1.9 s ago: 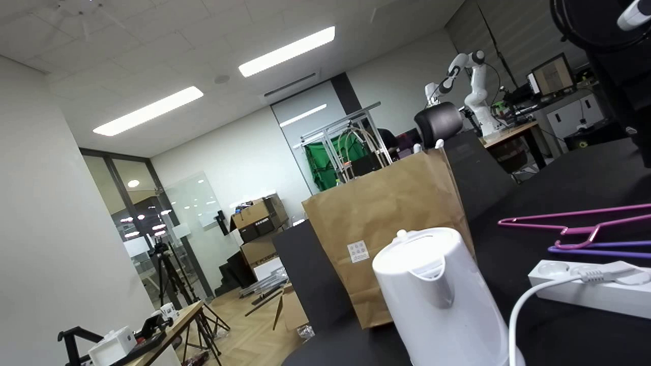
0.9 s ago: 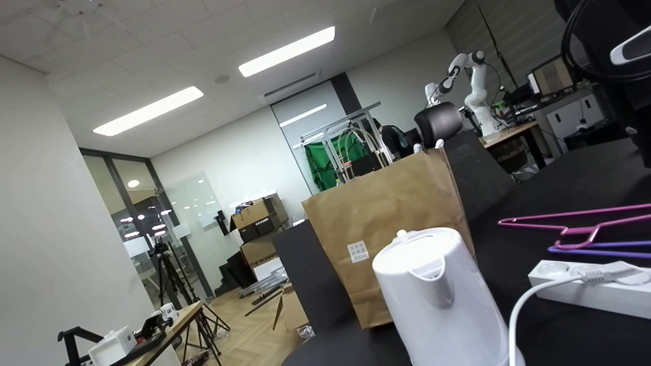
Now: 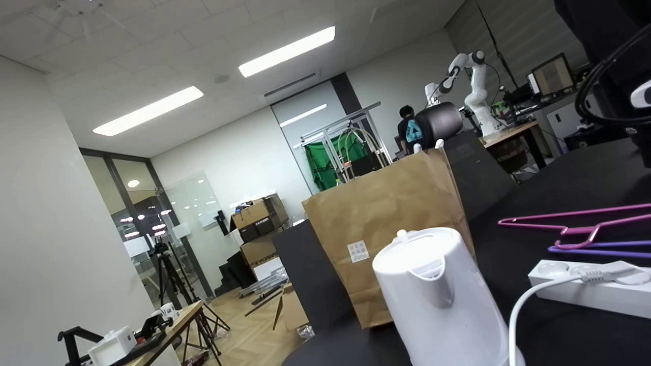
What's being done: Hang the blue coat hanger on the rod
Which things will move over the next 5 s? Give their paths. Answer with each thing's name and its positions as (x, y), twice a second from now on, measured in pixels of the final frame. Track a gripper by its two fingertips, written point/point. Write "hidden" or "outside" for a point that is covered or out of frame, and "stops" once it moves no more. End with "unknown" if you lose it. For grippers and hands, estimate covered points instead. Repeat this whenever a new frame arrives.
blue-violet coat hanger: (616, 251) (616, 251) (615, 251) (606, 255) (600, 238) (597, 213) (595, 164) (589, 110) (575, 65) (564, 45) (563, 43)
robot gripper: outside outside outside outside outside outside (647, 112)/(650, 114) (645, 76)/(649, 78) outside outside outside

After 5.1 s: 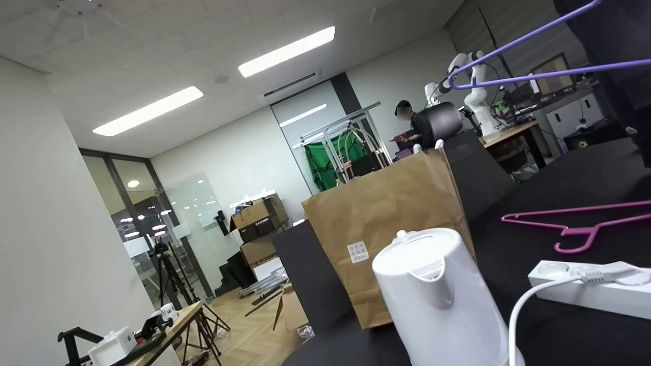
blue-violet coat hanger: (563, 43) (546, 41) (503, 21) (470, 11) (447, 10) (424, 8) (420, 7) (421, 6) (421, 6) (422, 7) (414, 6)

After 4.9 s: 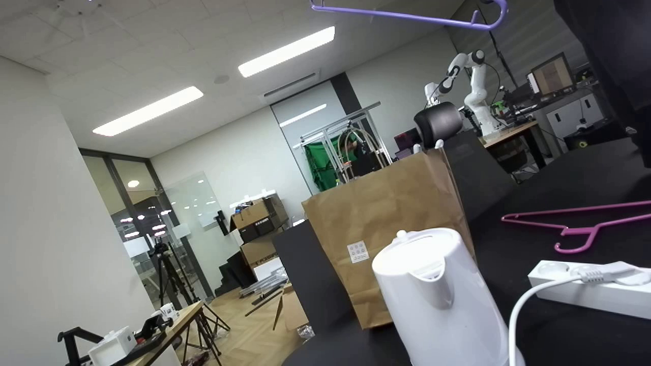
blue-violet coat hanger: (415, 6) (407, 2) hidden hidden hidden hidden hidden hidden hidden (347, 1) (403, 2)

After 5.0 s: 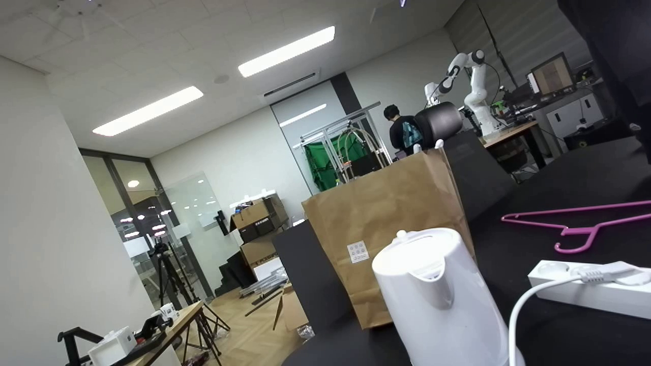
blue-violet coat hanger: (403, 2) (395, 4) (386, 5) (376, 5) (370, 7) (358, 8) (354, 8) (353, 9) (375, 10) (409, 11) (409, 8)

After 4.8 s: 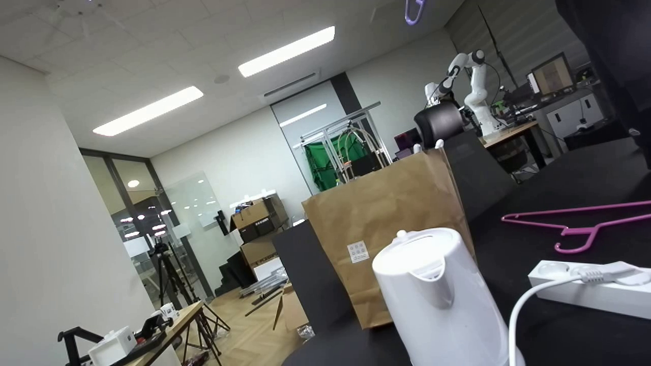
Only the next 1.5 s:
blue-violet coat hanger: (414, 9) (402, 7) (390, 4) (380, 2)

